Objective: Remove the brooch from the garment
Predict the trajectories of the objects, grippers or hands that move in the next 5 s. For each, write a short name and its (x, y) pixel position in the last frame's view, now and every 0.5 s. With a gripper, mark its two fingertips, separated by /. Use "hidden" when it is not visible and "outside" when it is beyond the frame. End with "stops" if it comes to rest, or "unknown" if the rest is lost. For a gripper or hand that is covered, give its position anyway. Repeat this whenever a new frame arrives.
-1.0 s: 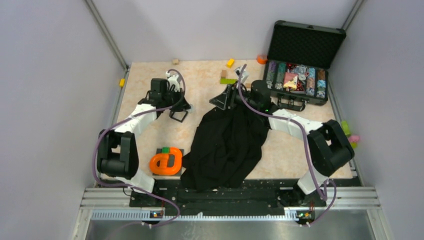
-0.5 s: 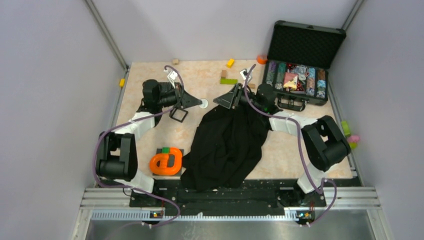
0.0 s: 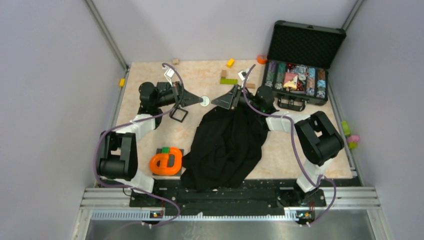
round white brooch: (205, 101) (205, 101) (205, 100) (197, 107) (186, 109) (182, 113) stops
robot's left gripper: (202, 99)/(202, 99) (203, 99)/(203, 99) (201, 99)/(203, 100) (167, 94)/(178, 92) (160, 109)/(172, 106) (160, 107)/(168, 104) (163, 109)/(169, 107) stops
robot's right gripper: (212, 102)/(213, 101) (209, 103)/(210, 103) (209, 101)/(209, 101) (200, 108)/(200, 108) (188, 111)/(188, 111) (183, 114)/(183, 114) (182, 115)/(182, 115) (180, 113)/(180, 113) (179, 114)/(179, 114) (178, 114)/(180, 115) (182, 112)/(186, 113)

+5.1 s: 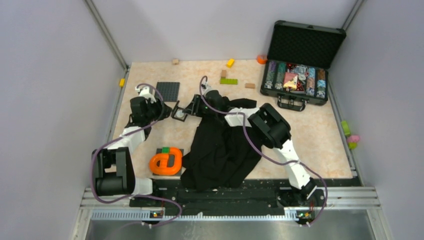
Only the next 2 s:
robot's left gripper: (165, 110)/(171, 109) (153, 105)/(165, 103) (140, 120)/(157, 115) (139, 119)/(155, 114) (144, 112)/(162, 110)
robot's right gripper: (184, 112)/(188, 112) (217, 100)/(227, 100) (275, 109)/(291, 110) (286, 117)/(301, 119) (284, 114)/(303, 116)

